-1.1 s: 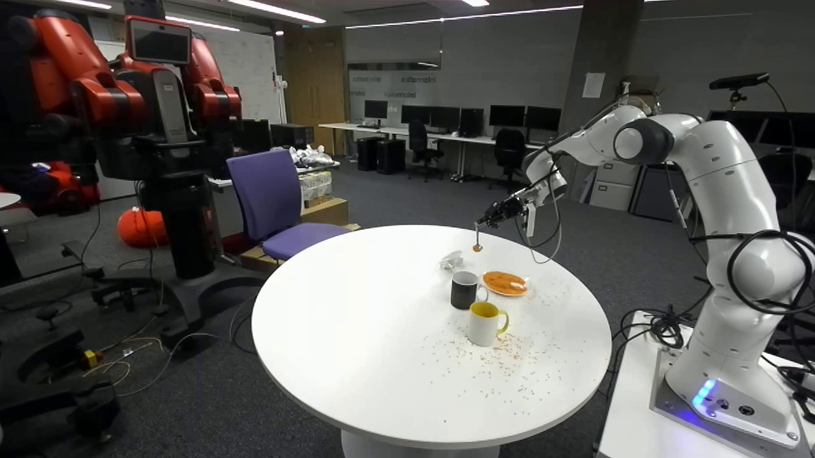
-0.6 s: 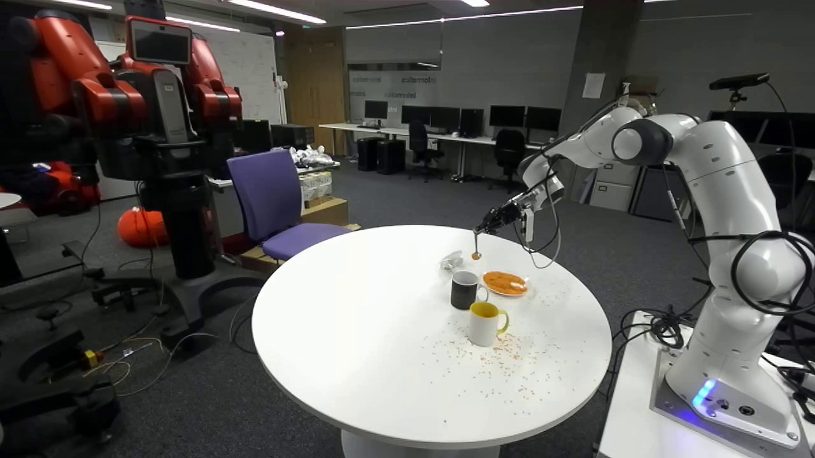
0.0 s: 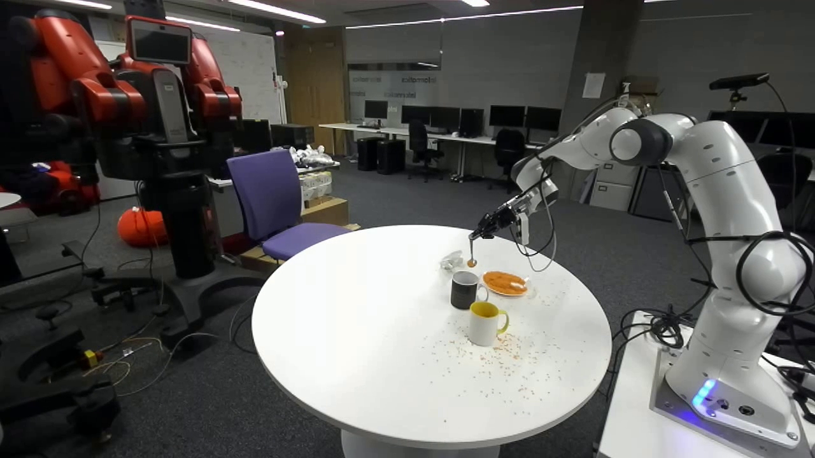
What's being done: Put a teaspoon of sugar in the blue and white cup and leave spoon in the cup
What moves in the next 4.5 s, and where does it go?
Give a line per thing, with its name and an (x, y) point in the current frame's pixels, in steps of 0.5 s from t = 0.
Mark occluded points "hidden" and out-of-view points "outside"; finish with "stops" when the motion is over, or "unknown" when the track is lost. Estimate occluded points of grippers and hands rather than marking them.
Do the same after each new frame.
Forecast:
metal teaspoon: (471, 253) (469, 257) (470, 262) (471, 266) (470, 267) (465, 260) (463, 260) (463, 263) (462, 267) (462, 284)

